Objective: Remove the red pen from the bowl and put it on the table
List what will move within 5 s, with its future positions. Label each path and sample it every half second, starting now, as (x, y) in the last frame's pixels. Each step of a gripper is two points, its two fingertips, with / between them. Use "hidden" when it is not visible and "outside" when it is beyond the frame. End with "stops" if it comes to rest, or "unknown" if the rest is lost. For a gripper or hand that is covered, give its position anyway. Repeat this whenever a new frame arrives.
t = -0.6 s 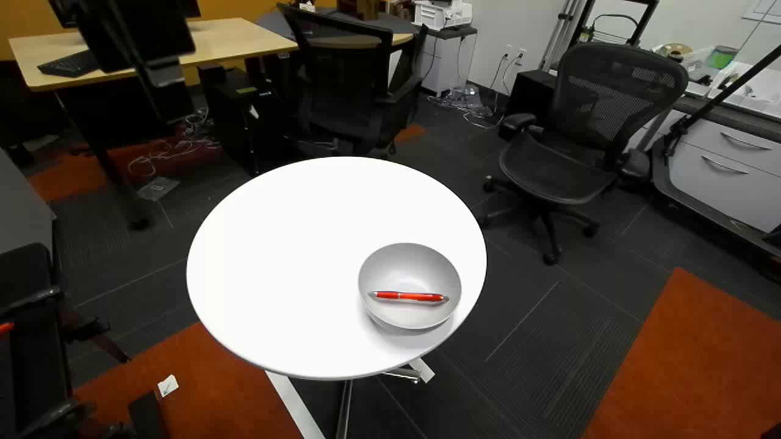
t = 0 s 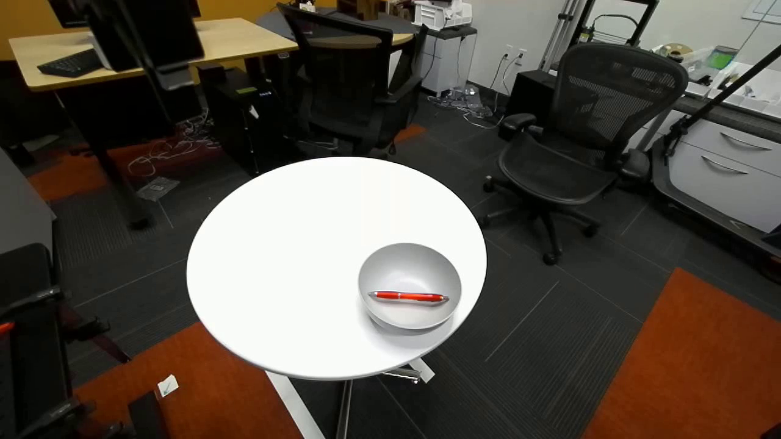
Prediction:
red pen: (409, 296) (409, 296) (409, 296) (409, 296) (409, 296) (409, 296) (409, 296) (409, 296) (410, 294) (414, 285) (426, 238)
gripper: (193, 113)/(137, 69) (296, 141)/(257, 95) (349, 208)/(328, 161) (379, 249)/(366, 201) (394, 270)/(387, 224) (408, 296)/(402, 250) (422, 311)/(415, 267) (431, 311)/(426, 282) (436, 299)/(434, 292) (443, 287)/(442, 281) (457, 235)/(455, 229)

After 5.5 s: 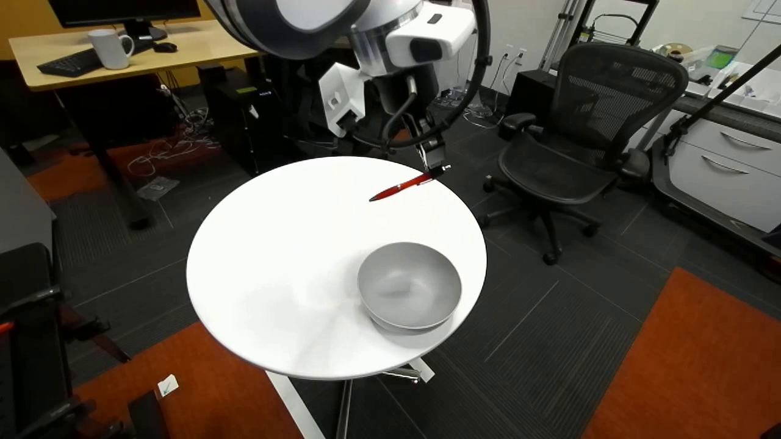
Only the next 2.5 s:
red pen: (410, 183) (414, 193) (417, 203) (422, 220) (428, 251) (428, 251)
gripper: (438, 174)/(435, 169) (441, 166)/(437, 162) (445, 188)/(441, 184) (441, 209)/(435, 202) (450, 210)/(433, 189) (453, 192)/(431, 167)

